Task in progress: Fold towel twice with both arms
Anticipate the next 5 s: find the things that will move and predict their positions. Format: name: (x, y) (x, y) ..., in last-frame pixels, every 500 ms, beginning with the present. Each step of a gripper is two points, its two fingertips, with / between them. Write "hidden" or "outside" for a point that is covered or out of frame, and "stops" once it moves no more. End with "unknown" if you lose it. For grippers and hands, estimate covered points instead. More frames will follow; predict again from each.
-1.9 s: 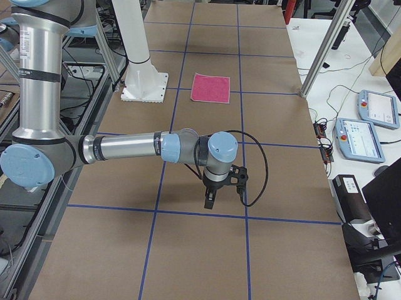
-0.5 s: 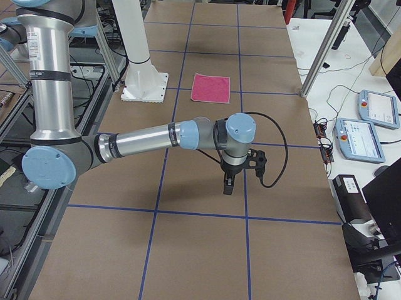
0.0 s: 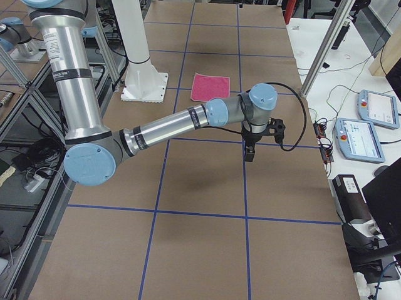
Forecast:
robot's left gripper: (242, 2)/(239, 7) (238, 25)/(239, 29) (228, 44)/(232, 47) (212, 57)/(217, 60) (201, 67)/(205, 70) (195, 71)/(199, 74) (196, 75)/(198, 77) stops
robot's right gripper: (247, 142)/(246, 160) (244, 121)/(243, 139) (238, 108)/(233, 123) (224, 96)/(219, 111) (216, 88)/(212, 103) (212, 88)/(208, 102) (210, 87)/(206, 101) (209, 86)/(205, 100) (205, 86)/(200, 100) (197, 87)/(193, 100) (196, 89)/(191, 102)

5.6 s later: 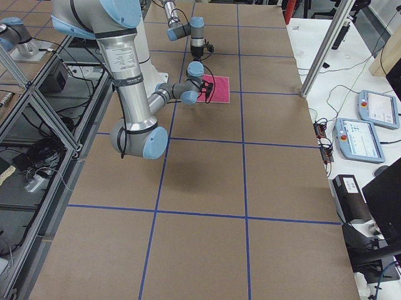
pink and grey towel: (211, 88) (211, 88) (211, 88) (211, 88) (211, 88) (212, 88) (213, 88) (214, 87) (216, 87) (218, 87) (220, 87)
robot's left gripper: (197, 75)/(197, 75) (197, 75)/(197, 75) (197, 75)/(197, 75) (197, 75)/(197, 75) (197, 75)/(197, 75) (197, 75)/(197, 75) (199, 72)/(199, 72) (208, 70)/(209, 71) (219, 74)/(219, 74) (224, 73)/(224, 73) (224, 73)/(225, 73)
robot's right gripper: (195, 90)/(191, 102) (195, 93)/(192, 101) (194, 94)/(191, 102) (194, 96)/(192, 102) (193, 98)/(193, 98) (193, 98)/(193, 98) (197, 91)/(197, 91) (205, 91)/(205, 91) (214, 91)/(214, 91) (221, 91)/(221, 91) (224, 92)/(224, 92)

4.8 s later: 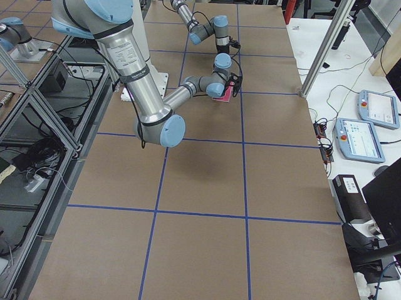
robot's left gripper: (224, 73)/(224, 73) (225, 73)/(225, 73) (226, 73)/(226, 73) (226, 73)/(227, 73) (224, 70)/(230, 74) (225, 72)/(231, 76) (226, 74)/(233, 78) (227, 76)/(234, 80) (228, 76)/(235, 80) (234, 76)/(240, 80) (241, 75)/(248, 78)
robot's right gripper: (223, 91)/(223, 91) (224, 93)/(224, 93) (225, 93)/(225, 93) (225, 93)/(225, 93) (229, 88)/(226, 94) (234, 83)/(228, 95) (239, 83)/(232, 95) stops

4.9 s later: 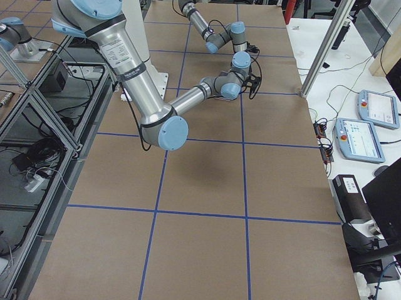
pink and grey towel: (226, 87) (226, 87) (226, 87) (226, 87) (226, 87) (226, 87) (226, 87) (226, 87) (226, 87) (225, 87) (216, 84)
robot's left gripper: (239, 75)/(247, 79) (247, 69)/(254, 72) (253, 60)/(261, 63) stops
robot's right gripper: (241, 84)/(235, 97) (238, 86)/(231, 98) (229, 86)/(222, 97) (222, 86)/(215, 97) (218, 88)/(211, 99) (216, 92)/(213, 97) (216, 92)/(214, 96) (216, 93)/(214, 96) (216, 95)/(216, 95) (213, 90)/(213, 91) (200, 81)/(200, 81)

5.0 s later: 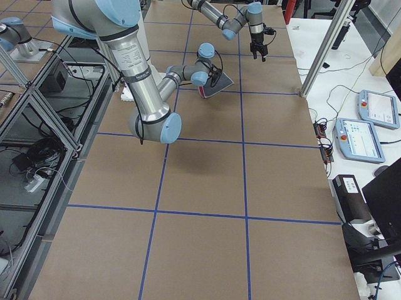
pink and grey towel: (216, 84) (205, 81) stops
robot's left gripper: (254, 59)/(262, 62) (255, 58)/(262, 60) (255, 57)/(262, 60) (255, 57)/(262, 60) (251, 58)/(258, 60) (237, 50)/(244, 53) (213, 51)/(220, 54) (193, 60)/(199, 64) (184, 65)/(190, 69) (183, 68)/(188, 73) (184, 71)/(187, 74)
robot's right gripper: (200, 81)/(200, 81) (191, 71)/(190, 71) (192, 67)/(192, 67) (193, 64)/(191, 68) (204, 61)/(197, 73) (224, 74)/(217, 88) (233, 101)/(229, 115) (236, 114)/(234, 129) stops

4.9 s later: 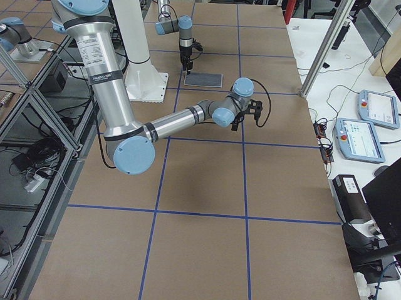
pink and grey towel: (204, 79) (204, 79) (204, 79) (204, 79) (204, 80) (204, 80) (207, 80) (212, 80) (216, 79) (218, 79) (221, 79)
robot's left gripper: (184, 70)/(187, 74) (184, 71)/(187, 74) (184, 72)/(187, 75) (184, 73)/(187, 75) (185, 74)/(186, 74) (186, 75)/(187, 75) (198, 73)/(198, 73) (212, 73)/(212, 73) (219, 71)/(219, 71) (222, 71)/(223, 71) (225, 73)/(225, 73)

